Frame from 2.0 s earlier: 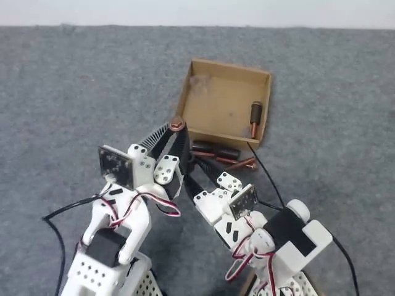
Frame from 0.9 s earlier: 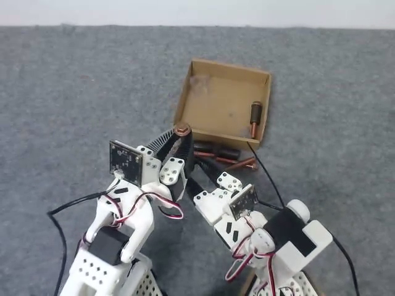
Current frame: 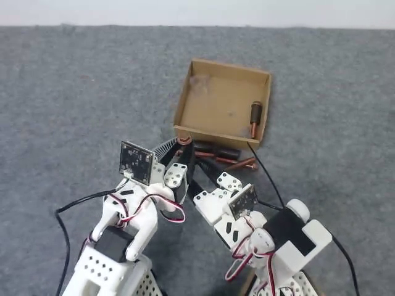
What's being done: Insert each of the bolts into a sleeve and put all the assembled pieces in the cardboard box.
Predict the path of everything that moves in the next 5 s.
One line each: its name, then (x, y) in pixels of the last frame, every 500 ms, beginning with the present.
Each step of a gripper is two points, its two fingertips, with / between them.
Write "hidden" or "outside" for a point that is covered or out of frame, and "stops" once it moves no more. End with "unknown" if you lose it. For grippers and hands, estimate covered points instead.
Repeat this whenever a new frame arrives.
copper bolt: (185, 148) (187, 154) (187, 154) (188, 155) (189, 156) (191, 157) (192, 156) (195, 155) (209, 147) (228, 133) (257, 89)
black sleeve: (189, 162) (189, 162) (189, 161) (189, 160) (190, 160) (191, 160) (193, 159) (196, 158) (209, 151) (227, 136) (257, 89)
left gripper: (179, 138)/(192, 141) (180, 146)/(193, 150) (181, 147)/(195, 150) (181, 147)/(196, 150) (182, 148)/(201, 154) (183, 148)/(208, 159) (155, 141)/(176, 147) (110, 129)/(121, 127) (104, 149)/(112, 148) (102, 167)/(107, 166) (102, 167)/(107, 166)
right gripper: (183, 166)/(194, 158) (183, 166)/(194, 158) (184, 165)/(196, 157) (185, 165)/(196, 157) (185, 164)/(197, 156) (186, 163)/(197, 156) (188, 162)/(200, 155) (191, 160)/(203, 152) (204, 152)/(217, 146) (222, 136)/(236, 132) (251, 87)/(267, 86)

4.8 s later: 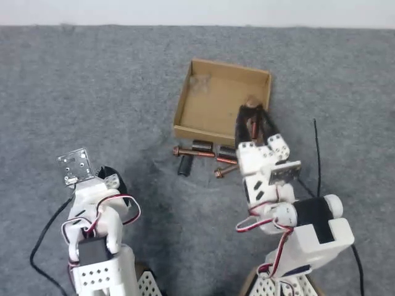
copper bolt: (249, 109) (268, 60) (267, 49) (263, 76) (243, 109) (241, 112) (247, 113) (247, 115) (248, 119) stops
black sleeve: (249, 110) (268, 58) (268, 49) (263, 70) hidden hidden (249, 109) (247, 109) (247, 113) stops
right gripper: (243, 109)/(259, 107) (263, 55)/(280, 54) (261, 48)/(277, 47) (257, 74)/(270, 73) (236, 101)/(248, 100) (235, 105)/(246, 104) (241, 107)/(252, 106) (241, 109)/(253, 107) (241, 110)/(259, 108) (244, 101)/(264, 99) (241, 110)/(260, 108)

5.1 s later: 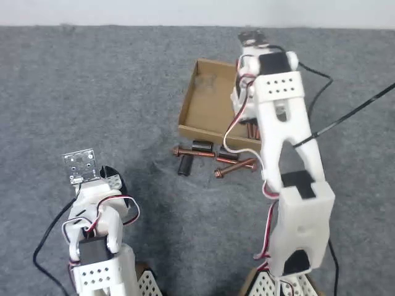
left gripper: (102, 166)/(107, 166) (102, 166)/(107, 166) (102, 166)/(107, 166) (102, 166)/(107, 166) (102, 166)/(107, 166) (102, 166)/(107, 166) (102, 166)/(107, 166) (102, 166)/(107, 166) (102, 166)/(107, 166) (110, 169)/(114, 168) (121, 164)/(126, 164)
right gripper: (239, 113)/(259, 111) (212, 142)/(231, 137) (193, 160)/(212, 155) (181, 161)/(201, 157) (177, 165)/(196, 161) (177, 166)/(195, 162) (179, 166)/(192, 164) (182, 166)/(194, 163) (224, 170)/(235, 166) (277, 188)/(288, 188) (294, 199)/(306, 200)

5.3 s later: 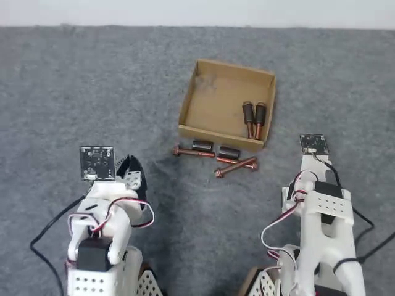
copper bolt: (193, 152) (193, 152) (193, 152) (193, 152) (193, 152) (192, 153) (187, 154) (183, 158) (177, 164) (174, 167) (174, 168)
left gripper: (128, 155)/(132, 155) (138, 147)/(148, 144) (167, 157)/(179, 152) (176, 157)/(187, 149) (178, 156)/(187, 148) (178, 154)/(185, 146) (174, 152)/(181, 145) (171, 154)/(178, 147) (168, 157)/(177, 152) (167, 158)/(178, 157) (167, 160)/(180, 159)

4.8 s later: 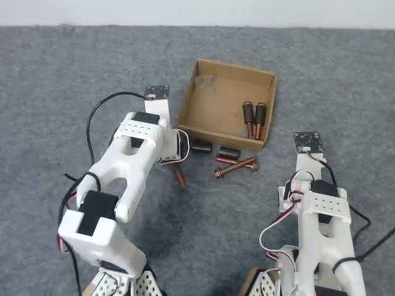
copper bolt: (175, 168) (173, 168) (172, 169) (172, 170) (173, 169) (174, 167) (173, 165) (172, 163) (159, 164) (145, 166) (132, 168)
left gripper: (167, 159)/(180, 158) (167, 160)/(180, 160) (167, 161)/(181, 162) (166, 162)/(180, 163) (168, 160)/(178, 160) (169, 157)/(177, 157) (169, 155)/(177, 154) (168, 152)/(176, 152) (153, 154)/(161, 153) (138, 156)/(145, 154) (123, 158)/(130, 155)
right gripper: (289, 197)/(301, 198) (289, 197)/(301, 198) (289, 197)/(301, 198) (289, 197)/(301, 198) (289, 197)/(301, 198) (290, 197)/(301, 198) (290, 197)/(302, 198) (291, 197)/(302, 198) (292, 169)/(303, 169) (292, 140)/(304, 140) (293, 112)/(305, 110)

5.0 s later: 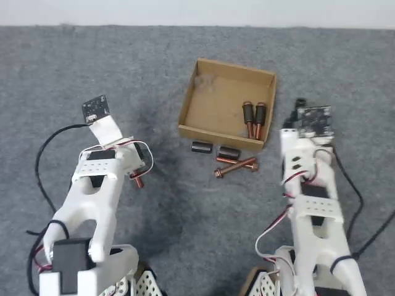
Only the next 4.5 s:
black sleeve: (299, 108) (243, 98) (210, 103) (189, 131) (199, 157) (206, 150) (199, 156) (191, 161) (188, 163) (188, 163)
copper bolt: (132, 168) (132, 168) (132, 167) (132, 163) (132, 163) (131, 158) (135, 124) (153, 118) (175, 136) (178, 140)
left gripper: (123, 158)/(130, 155) (123, 159)/(130, 155) (123, 158)/(130, 154) (123, 154)/(131, 150) (123, 154)/(131, 150) (123, 147)/(130, 143) (127, 110)/(137, 107) (145, 106)/(157, 104) (164, 125)/(178, 126) (165, 130)/(179, 131)
right gripper: (293, 112)/(305, 110) (236, 103)/(250, 99) (204, 108)/(217, 102) (184, 136)/(196, 129) (194, 161)/(206, 154) (201, 155)/(213, 148) (194, 160)/(206, 153) (186, 166)/(198, 158) (183, 168)/(194, 161) (183, 168)/(194, 161)

